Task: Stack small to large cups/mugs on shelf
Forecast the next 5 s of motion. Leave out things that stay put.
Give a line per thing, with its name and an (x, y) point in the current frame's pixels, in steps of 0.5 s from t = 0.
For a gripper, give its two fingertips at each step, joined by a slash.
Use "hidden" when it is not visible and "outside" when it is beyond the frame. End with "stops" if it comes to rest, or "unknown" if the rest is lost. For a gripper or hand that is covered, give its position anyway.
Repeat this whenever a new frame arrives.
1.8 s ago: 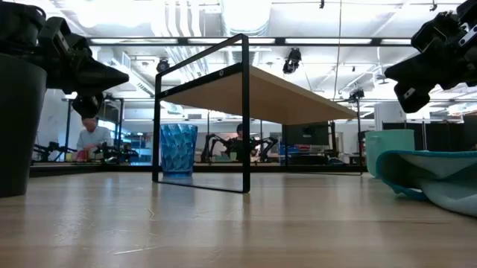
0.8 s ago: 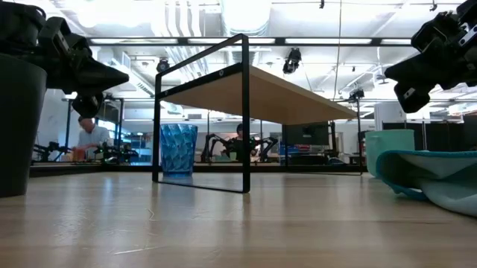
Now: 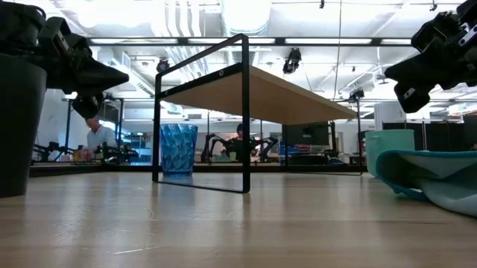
robot's left gripper: (128, 84)/(128, 84) (128, 84)/(128, 84) (129, 83)/(129, 83) (133, 13)/(133, 13) outside outside outside outside outside outside outside
robot's right gripper: (386, 73)/(386, 73) (372, 78)/(372, 78) (372, 76)/(372, 76) outside outside outside outside outside (351, 35)/(353, 38) (395, 85)/(398, 86) (400, 112)/(401, 111)

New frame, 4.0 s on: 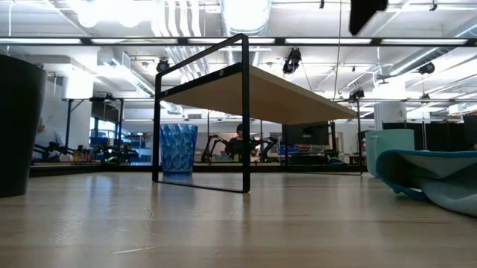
mint green mug: (390, 154) (390, 154) (390, 154) (390, 154) (391, 154) (395, 153) (394, 140) (343, 93) (292, 46) (260, 33) (247, 39)
robot's right gripper: (351, 35)/(353, 38) (395, 85)/(398, 86) (400, 112)/(401, 111) (401, 127)/(399, 127) (397, 133)/(396, 132) (404, 141)/(403, 140) (398, 132)/(397, 132) (340, 33)/(340, 33) (290, 17)/(290, 17) (268, 7)/(268, 7) (252, 7)/(252, 7)

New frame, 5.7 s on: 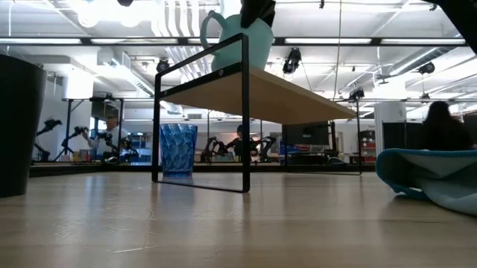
robot's left gripper: outside outside outside (166, 8)/(166, 8) (168, 63)/(168, 63) (180, 96)/(180, 96) (189, 113)/(189, 113) (189, 119)/(189, 119) stops
robot's right gripper: (247, 26)/(247, 26) (247, 29)/(246, 33) (245, 15)/(245, 20) outside outside outside outside outside stops

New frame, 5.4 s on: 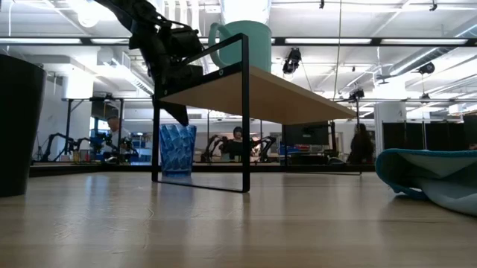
blue textured glass: (177, 149) (176, 149) (176, 149) (176, 149) (177, 144) (178, 137) (179, 131) (193, 68) (224, 42) (249, 45) (258, 51)
robot's left gripper: (187, 123)/(187, 123) (186, 127)/(186, 127) (186, 127)/(186, 127) (188, 110)/(188, 110) (185, 113)/(189, 110) (182, 130)/(185, 129) (187, 117)/(187, 117) (198, 41)/(198, 41) (224, 14)/(224, 14) (246, 18)/(246, 18) (252, 20)/(252, 20)
robot's right gripper: outside outside outside outside outside outside outside outside outside (297, 17)/(299, 18) (314, 36)/(317, 37)

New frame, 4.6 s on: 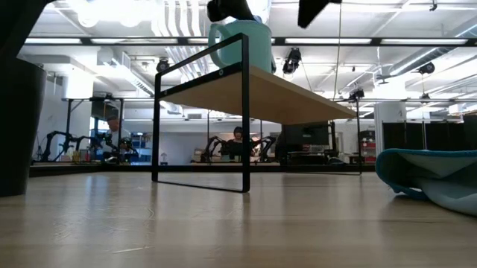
blue textured glass: (253, 47) (259, 52) (263, 57) (264, 59) stops
tall black tumbler: (3, 126) (3, 126) (3, 126) (3, 126) (3, 126) (3, 126) (3, 126) (3, 126) (3, 126) (2, 126) (21, 116)
robot's left gripper: (248, 21)/(248, 21) (254, 24)/(254, 24) (260, 33)/(260, 33) (262, 41)/(262, 41) (272, 37)/(274, 33) outside outside outside (7, 5)/(17, 3) (12, 54)/(21, 50) (24, 60)/(24, 60)
robot's right gripper: (300, 26)/(303, 27) (317, 32)/(320, 33) (327, 21)/(329, 22) (334, 30)/(336, 31) (333, 27)/(335, 28) (331, 19)/(331, 21) outside outside outside outside outside

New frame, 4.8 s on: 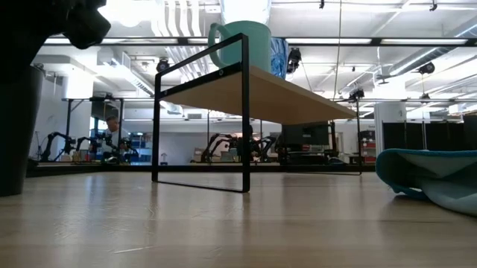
mint green mug: (243, 51) (243, 51) hidden hidden (254, 58) (254, 58) (254, 58) hidden hidden hidden hidden
blue textured glass: (267, 62) (267, 62) hidden hidden (276, 68) (276, 68) (276, 68) hidden hidden hidden hidden
tall black tumbler: (1, 126) (52, 101) (186, 95) (282, 91) (230, 91) (194, 102) (202, 113) (230, 112) (256, 107) (262, 106) (262, 106)
robot's left gripper: (7, 74)/(13, 72) (82, 24)/(82, 24) (258, 9)/(258, 9) (281, 27)/(281, 27) (227, 30)/(227, 30) (198, 28)/(198, 28) (216, 30)/(218, 26) outside outside outside outside
robot's right gripper: outside outside outside (355, 0)/(352, 6) (353, 20)/(351, 26) outside outside outside outside outside outside

